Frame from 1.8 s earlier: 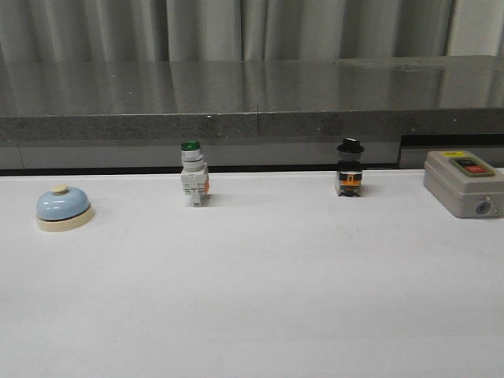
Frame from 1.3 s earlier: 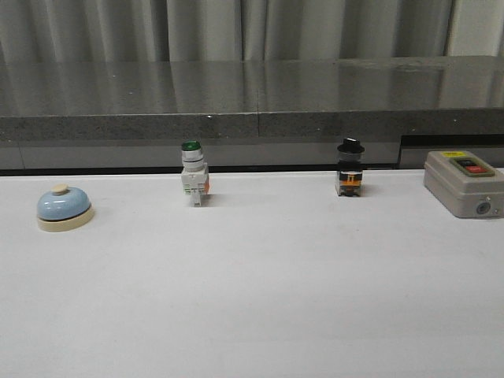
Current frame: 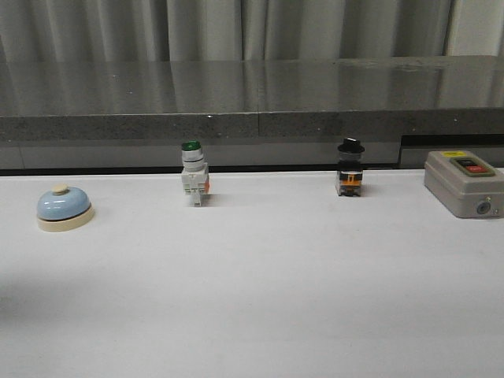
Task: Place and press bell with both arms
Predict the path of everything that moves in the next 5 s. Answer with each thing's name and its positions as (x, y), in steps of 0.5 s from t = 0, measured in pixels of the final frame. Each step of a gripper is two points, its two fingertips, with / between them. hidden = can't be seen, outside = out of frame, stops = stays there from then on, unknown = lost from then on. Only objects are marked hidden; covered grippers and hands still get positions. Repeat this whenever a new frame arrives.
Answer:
blue bell with cream base: (65, 209) (65, 209) (65, 209) (65, 209) (63, 209) (58, 201) (71, 178) (153, 210) (235, 242) (237, 248) (237, 249)
robot's left gripper: outside outside/(39, 103) (15, 165)/(70, 166) (31, 201)/(84, 202) (32, 218)/(85, 220) (42, 220)/(80, 222) (42, 152)/(79, 154) (158, 138)/(195, 145) (222, 244)/(257, 261) (222, 258)/(261, 278) (216, 240)/(272, 265)

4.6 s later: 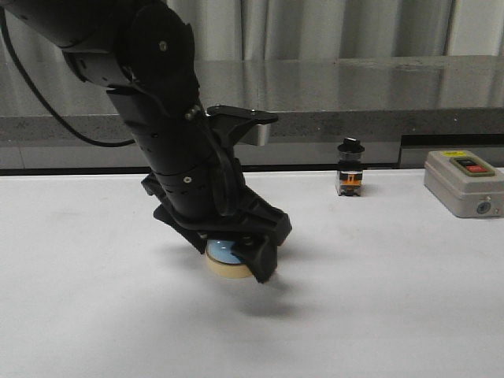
robot's left gripper: (218, 260)/(264, 284) (217, 218)/(273, 241) (116, 141)/(175, 152) outside outside stops

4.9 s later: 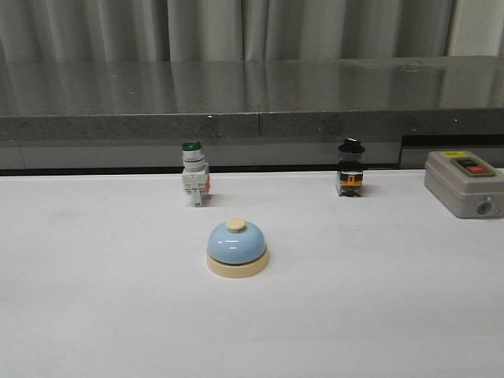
robot's right gripper: outside outside outside outside outside (310, 170)/(310, 170) (236, 197)/(236, 197) (235, 223)/(235, 223) (244, 166)/(244, 166) (400, 72)/(400, 72) outside

